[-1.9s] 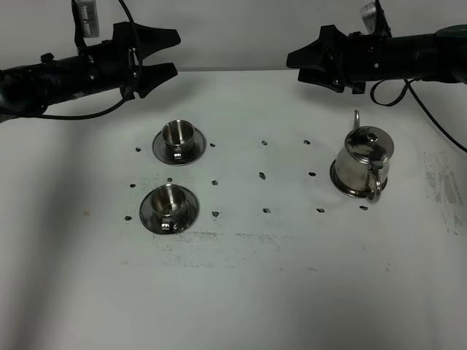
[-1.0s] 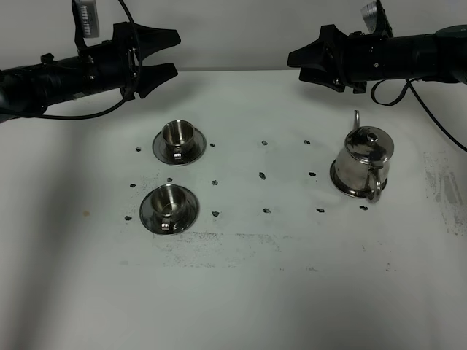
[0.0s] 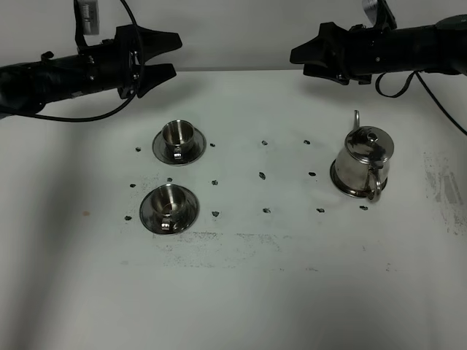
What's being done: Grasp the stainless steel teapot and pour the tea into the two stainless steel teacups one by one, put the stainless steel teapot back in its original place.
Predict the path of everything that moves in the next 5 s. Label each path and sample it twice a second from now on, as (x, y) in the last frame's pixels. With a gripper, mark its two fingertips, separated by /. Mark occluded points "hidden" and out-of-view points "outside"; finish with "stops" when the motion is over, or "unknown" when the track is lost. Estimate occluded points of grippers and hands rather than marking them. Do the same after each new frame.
left gripper: (181, 41)/(175, 71) (146, 35)/(143, 44) (116, 4)/(112, 15) (82, 24)/(61, 45) outside outside outside outside outside outside outside
right gripper: (291, 57)/(304, 71) (347, 32)/(371, 34) (394, 34)/(423, 31) (414, 41)/(442, 40) (406, 67)/(428, 81) (397, 93)/(415, 121) (393, 104)/(409, 139) (393, 104)/(409, 139) (394, 106)/(410, 141) (394, 108)/(410, 144) (397, 111)/(411, 148)

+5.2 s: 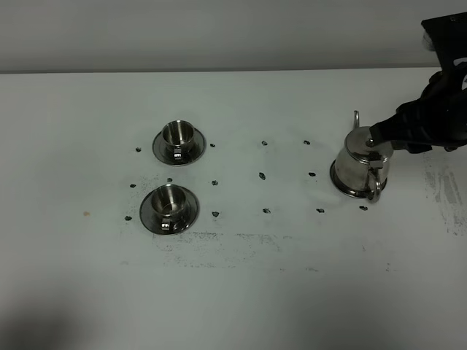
stainless steel teapot: (364, 159) (364, 159) (364, 159) (364, 159) (364, 159) (364, 159) (364, 159) (365, 158) (364, 156) (361, 153) (332, 138)
right gripper: (398, 112)/(412, 149) (381, 128)/(407, 146) (366, 145)/(403, 147) (360, 165)/(398, 161) (355, 173)/(393, 169) (355, 178)/(392, 174) (357, 182)/(393, 178) (361, 184)/(392, 179) (365, 182)/(387, 178) (368, 180)/(381, 176) (349, 164)/(359, 161)

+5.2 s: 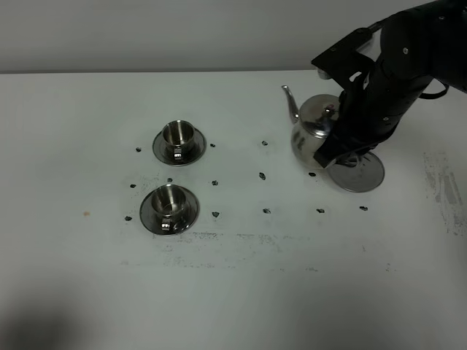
stainless steel teapot: (320, 131) (278, 102) (263, 93) (251, 93) (244, 99) (239, 101) (235, 102) (234, 97) (233, 95) stops
right gripper: (341, 157)/(350, 154) (307, 117)/(312, 111) (293, 101)/(295, 95) (281, 97)/(282, 90) (273, 98)/(273, 91) (266, 97)/(265, 90) (260, 96)/(259, 89) (258, 91)/(257, 84) (256, 87)/(255, 80) (255, 86)/(252, 79) (252, 84)/(250, 77)

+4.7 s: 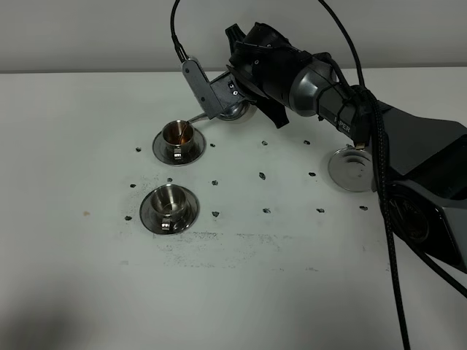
stainless steel teapot: (231, 96) (229, 93) (228, 91) (226, 89) (227, 88) (227, 89) (228, 92) (230, 86) (226, 93) (226, 110) (230, 129)
right gripper: (254, 86)/(251, 79) (251, 83)/(248, 76) (249, 79)/(246, 72) (247, 76)/(244, 70) (247, 76)/(244, 69) (248, 77)/(245, 70) (249, 81)/(246, 74) (254, 79)/(252, 72) (252, 100)/(254, 93) (251, 127)/(256, 121) (254, 150)/(260, 144)

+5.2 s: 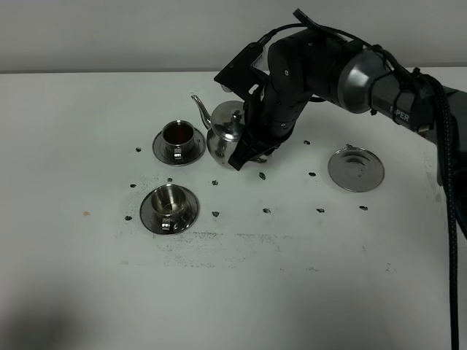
stainless steel teapot: (231, 135) (231, 140) (226, 131) (225, 135) (223, 139) (222, 143) (222, 146) (221, 148) (220, 150) (219, 152) (217, 153)
right gripper: (255, 157)/(261, 152) (254, 163)/(261, 157) (252, 153)/(258, 147) (251, 148)/(254, 142) (250, 143)/(250, 136) (249, 137)/(247, 130) (247, 138)/(245, 130) (245, 138)/(243, 131) (243, 139)/(240, 132) (241, 139)/(238, 133) (239, 140)/(235, 133)

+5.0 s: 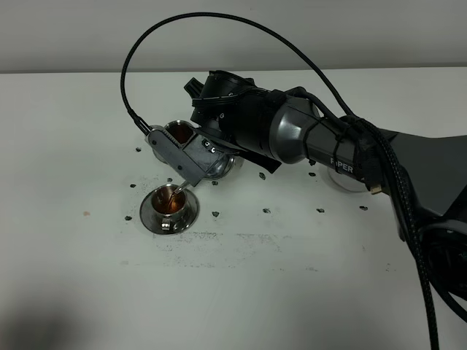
stainless steel teapot: (217, 153) (217, 151) (216, 149) (214, 147) (213, 145) (212, 143) (212, 142) (212, 145) (210, 145) (208, 144) (225, 183)
right gripper: (239, 140)/(235, 133) (238, 138)/(234, 131) (237, 135)/(233, 128) (234, 132)/(231, 126) (232, 129)/(228, 123) (231, 127)/(227, 120) (231, 126)/(227, 120) (233, 130)/(229, 124) (236, 138)/(234, 131) (240, 151)/(242, 144) (256, 206)/(263, 199)

